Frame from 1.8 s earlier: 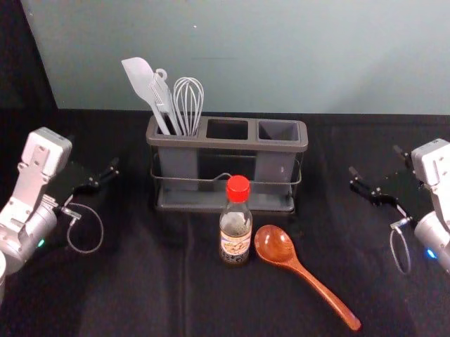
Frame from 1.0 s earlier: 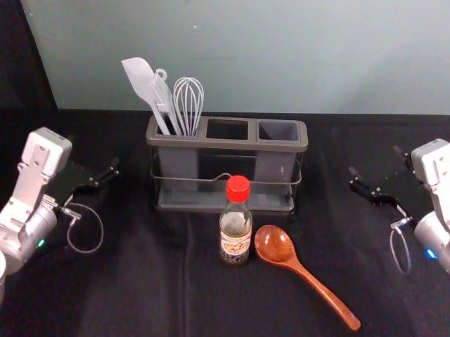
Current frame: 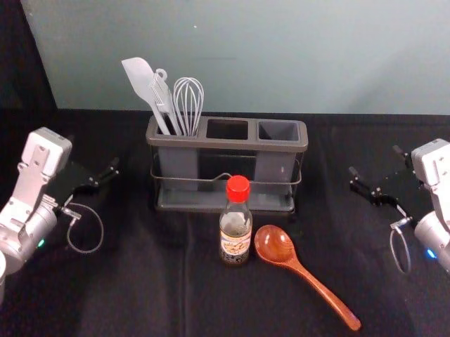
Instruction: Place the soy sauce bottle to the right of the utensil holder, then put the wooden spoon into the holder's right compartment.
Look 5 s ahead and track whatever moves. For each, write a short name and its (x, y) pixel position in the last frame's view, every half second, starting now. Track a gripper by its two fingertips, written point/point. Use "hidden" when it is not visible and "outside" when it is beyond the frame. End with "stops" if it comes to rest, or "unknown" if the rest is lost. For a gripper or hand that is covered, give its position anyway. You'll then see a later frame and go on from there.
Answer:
robot's right gripper: (352, 172)/(392, 151) (355, 167)/(397, 145) (367, 157)/(413, 133) (350, 176)/(391, 149) (300, 222)/(329, 186) (266, 241)/(290, 201) (240, 233)/(263, 193) (226, 220)/(250, 181) (219, 215)/(243, 177) (221, 212)/(242, 179) (227, 202)/(237, 187)

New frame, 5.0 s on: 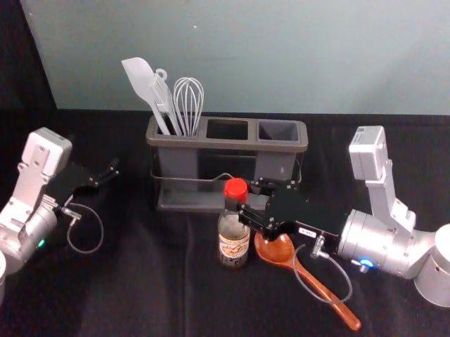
red-capped soy sauce bottle: (234, 226) (236, 223) (253, 216) (312, 209) (352, 193) (350, 174) (340, 165) (335, 160) (335, 163) stops
robot's right gripper: (227, 202)/(237, 187) (227, 202)/(237, 187) (247, 191)/(256, 175) (314, 188)/(325, 173) (363, 167)/(376, 155) (353, 144)/(366, 135) (339, 133)/(351, 125) (336, 133)/(349, 124) (336, 135)/(348, 126) (336, 137)/(348, 129) (330, 140)/(353, 124)

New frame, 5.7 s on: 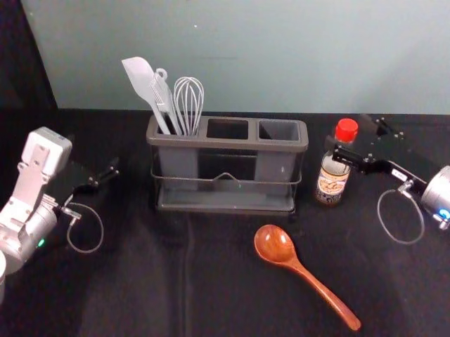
robot's right gripper: (327, 143)/(359, 121) (339, 128)/(374, 102) (310, 169)/(344, 138) (281, 234)/(314, 207) (265, 254)/(296, 226) (263, 260)/(292, 231) (262, 257)/(292, 227) (258, 258)/(287, 229) (258, 259)/(287, 230) (254, 257)/(282, 227) (255, 256)/(283, 226)

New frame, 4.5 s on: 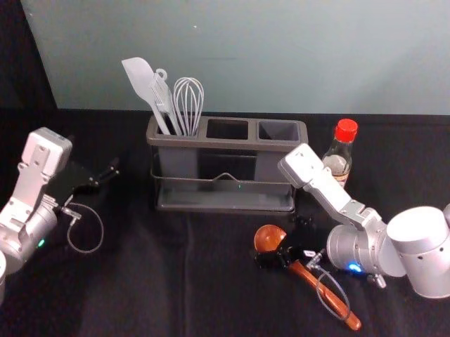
wooden spoon: (301, 271) (302, 270) (302, 270) (303, 262) (303, 255) (302, 216) (304, 179) (305, 124) (300, 69) (285, 54) (272, 52)
robot's right gripper: (254, 257)/(282, 227) (255, 256)/(283, 226) (256, 255)/(281, 228) (256, 254)/(280, 229) (258, 240)/(283, 215) (255, 195)/(283, 168) (259, 156)/(290, 125) (265, 90)/(303, 63) (266, 30)/(308, 11) (253, 9)/outside (236, 16)/outside

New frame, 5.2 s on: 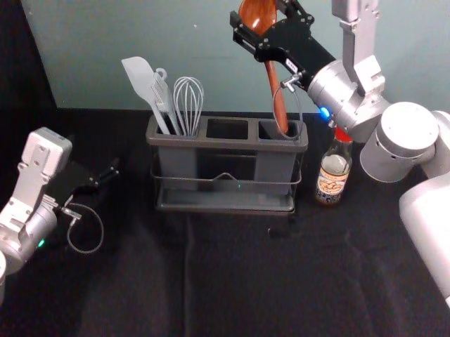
wooden spoon: (268, 55) (269, 68) (272, 87) (275, 105) (276, 120) (276, 132) (275, 135) (270, 134) stops
robot's right gripper: (233, 19)/outside (233, 33)/(269, 13) (241, 51)/(277, 31) (257, 74)/(292, 54) (259, 92)/(293, 73) (257, 102)/(289, 83) (257, 104)/(289, 84) (254, 105)/(293, 82) (257, 101)/(297, 78) (272, 101)/(315, 78) (287, 150)/(330, 124)

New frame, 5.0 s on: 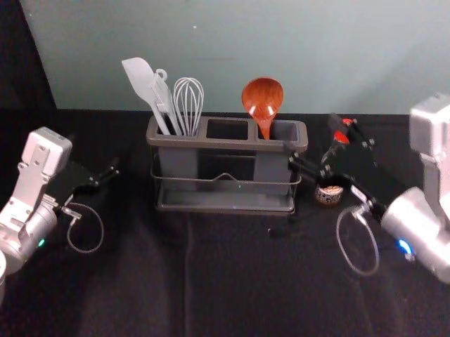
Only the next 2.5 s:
robot's right gripper: (287, 150)/(330, 124) (294, 194)/(337, 168) (303, 214)/(347, 191) (305, 218)/(349, 197) stops

